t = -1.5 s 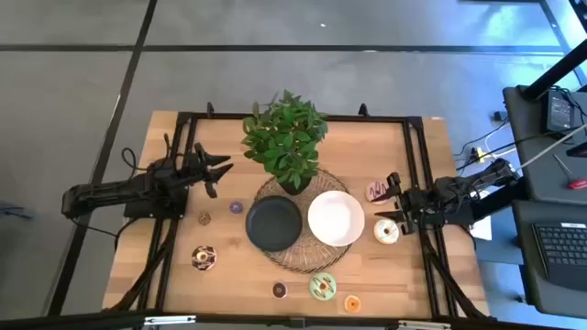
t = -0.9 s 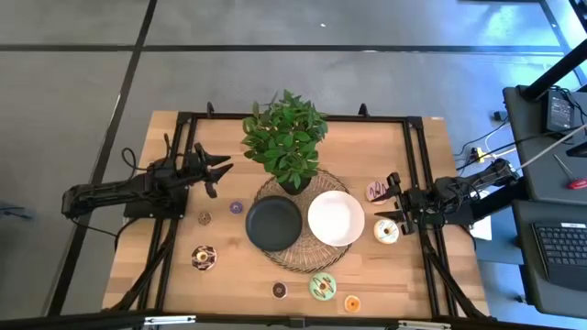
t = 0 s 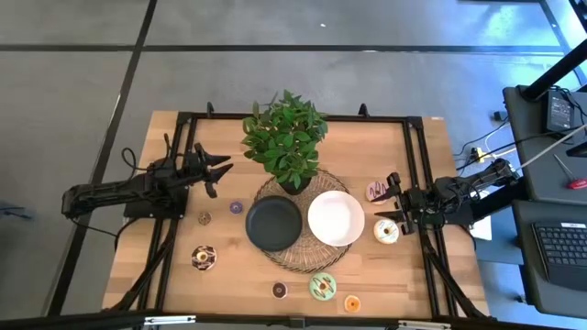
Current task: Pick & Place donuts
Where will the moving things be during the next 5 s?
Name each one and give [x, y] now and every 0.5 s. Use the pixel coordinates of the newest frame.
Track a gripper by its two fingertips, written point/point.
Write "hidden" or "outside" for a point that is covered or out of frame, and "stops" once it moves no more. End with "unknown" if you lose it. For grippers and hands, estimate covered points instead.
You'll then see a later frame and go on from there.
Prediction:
robot's right gripper: [374, 213]/[371, 202] [374, 213]/[371, 202] [374, 213]/[371, 202] [374, 213]/[371, 202] [374, 213]/[371, 202] [374, 213]/[371, 202] [373, 210]/[370, 198] [378, 172]/[384, 166] [380, 185]/[387, 180] [382, 191]/[389, 187] [381, 193]/[388, 189]

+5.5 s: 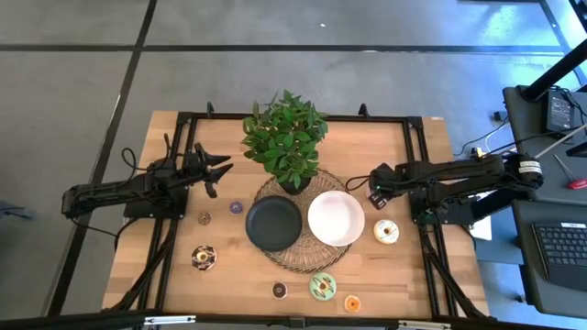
pink striped donut: [377, 192] [362, 184] [341, 202] stops
white sprinkled donut: [386, 231] [386, 231] [386, 231] [386, 231] [386, 231] [386, 231] [386, 231] [387, 231] [372, 230] [346, 228] [339, 230]
robot's right gripper: [384, 190]/[385, 189] [365, 183]/[365, 182] [345, 201]/[346, 200] [344, 203]/[346, 201] [344, 202]/[349, 194] [378, 218]/[385, 210] [392, 232]/[401, 225] [391, 230]/[398, 225] [383, 227]/[383, 226] [348, 221]/[348, 221] [342, 225]/[342, 224]

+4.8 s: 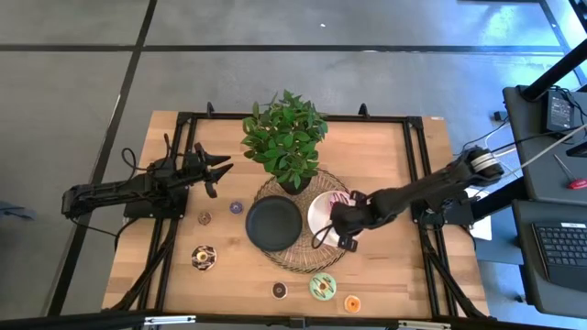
robot's left gripper: [231, 158]/[233, 164] [231, 158]/[233, 164] [231, 158]/[233, 164] [231, 158]/[233, 164] [232, 162]/[234, 168] [233, 162]/[234, 168] [233, 163]/[234, 174] [236, 184]/[239, 192] [238, 198]/[241, 205] [235, 202]/[237, 208] [235, 205]/[235, 207]
robot's right gripper: [342, 225]/[342, 224] [342, 226]/[342, 225] [341, 227]/[343, 223] [347, 225]/[350, 217] [364, 207]/[367, 199] [367, 202]/[369, 195] [368, 200]/[370, 193] stops

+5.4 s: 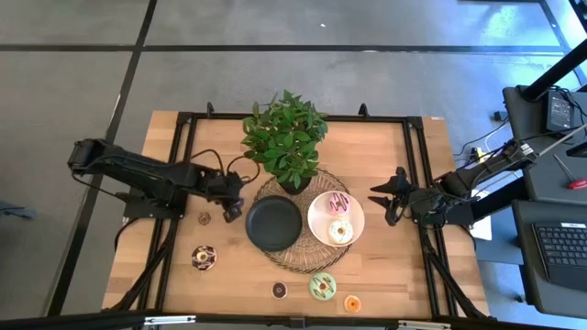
small purple donut: [238, 204] [257, 210] [274, 216] stops
robot's left gripper: [239, 199]/[239, 200] [264, 207]/[265, 208] [273, 212]/[273, 213] [273, 212]/[274, 214] [263, 211]/[265, 216] [230, 204]/[235, 209] [203, 207]/[210, 214] [198, 211]/[205, 217] [200, 213]/[205, 217] stops

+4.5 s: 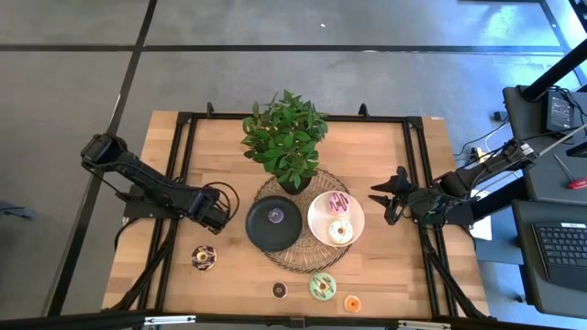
robot's left gripper: [202, 214]/[206, 218] [204, 215]/[207, 218] [205, 216]/[207, 217] [234, 215]/[235, 216] [268, 228]/[268, 228] [265, 222]/[265, 223] [265, 221]/[266, 223] [264, 220]/[266, 224] [262, 217]/[265, 224] [262, 214]/[266, 223] [262, 212]/[267, 223]

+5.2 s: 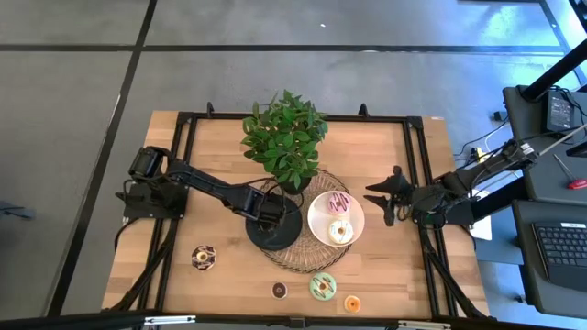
robot's right gripper: [363, 196]/[365, 189] [336, 210]/[336, 202] [307, 221]/[307, 212] [281, 231]/[281, 223] [273, 233]/[273, 226] [272, 230]/[273, 223] stops

